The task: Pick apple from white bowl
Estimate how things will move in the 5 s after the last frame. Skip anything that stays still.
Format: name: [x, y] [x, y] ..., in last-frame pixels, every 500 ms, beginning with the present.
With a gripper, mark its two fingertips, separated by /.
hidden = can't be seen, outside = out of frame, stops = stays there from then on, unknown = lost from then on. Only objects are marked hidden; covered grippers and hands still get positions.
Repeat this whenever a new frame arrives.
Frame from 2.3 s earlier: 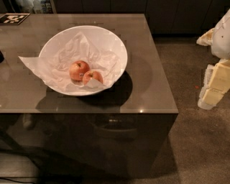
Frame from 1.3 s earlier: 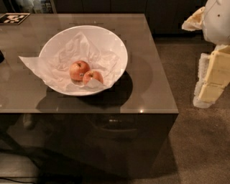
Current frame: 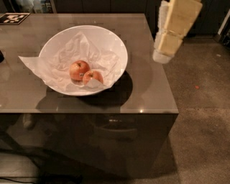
robot gripper with yellow fingers: [161, 61]/[153, 0] [151, 56]/[145, 0] [131, 55]/[130, 0] [120, 58]/[122, 7] [110, 66]/[114, 19] [103, 74]/[109, 29] [99, 77]/[107, 33] [90, 83]/[98, 41] [86, 85]/[93, 43] [88, 80]/[95, 37] [90, 74]/[97, 31]

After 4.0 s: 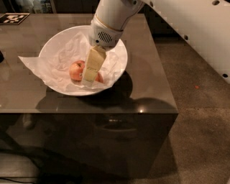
robot gripper with yellow fingers: [86, 85]/[93, 43] [88, 80]/[95, 37] [90, 74]/[97, 31] [89, 71]/[94, 28] [87, 72]/[91, 29] [88, 79]/[93, 40] [88, 86]/[94, 49] [87, 94]/[95, 57] [86, 98]/[95, 61] [81, 93]/[91, 55] [76, 88]/[87, 48]

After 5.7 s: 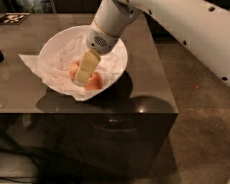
red apple with sticker: [92, 81] [92, 81] [92, 81] [92, 81] [92, 81] [92, 81] [92, 81] [92, 81] [93, 82] [94, 80] [96, 78]
robot gripper with yellow fingers: [79, 85]/[90, 46] [79, 85]/[91, 49] [80, 87]/[91, 52] [81, 91]/[92, 58] [82, 88]/[93, 54] [84, 85]/[95, 50] [88, 86]/[99, 52] [90, 89]/[102, 57] [91, 92]/[101, 63] [91, 90]/[97, 71] [92, 88]/[96, 74]

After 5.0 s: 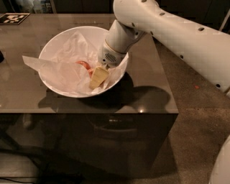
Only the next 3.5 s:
red apple with sticker: [96, 78] [92, 74] [89, 71] [86, 68] [84, 65] [82, 56] [77, 35] [68, 27]
robot gripper with yellow fingers: [92, 88]/[96, 74] [89, 85]/[92, 71] [86, 82]/[89, 67] [83, 79]/[86, 65] [81, 77]/[85, 62] [79, 67]/[83, 53] [73, 46]/[78, 33] [65, 39]/[71, 25]

